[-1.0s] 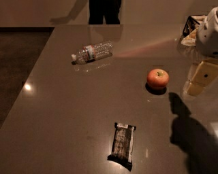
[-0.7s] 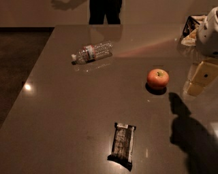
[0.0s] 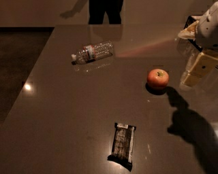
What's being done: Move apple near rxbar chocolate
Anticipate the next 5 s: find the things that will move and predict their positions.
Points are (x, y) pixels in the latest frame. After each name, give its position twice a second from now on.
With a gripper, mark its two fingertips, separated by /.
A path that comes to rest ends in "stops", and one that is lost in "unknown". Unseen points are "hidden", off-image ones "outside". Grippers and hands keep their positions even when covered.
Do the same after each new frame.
red apple: (158, 79) (158, 79) (158, 79) (158, 79) (158, 79) (158, 81) (158, 85) (153, 94) (149, 105) (150, 115) (150, 119)
robot gripper: (182, 88)/(178, 35) (176, 88)/(172, 40) (170, 88)/(166, 45) (165, 89)/(161, 54) (159, 91)/(156, 63) (156, 93)/(153, 70) (156, 96)/(152, 74) (152, 107)/(145, 82) (150, 120)/(140, 91) (151, 130)/(140, 101) (151, 135)/(140, 105)

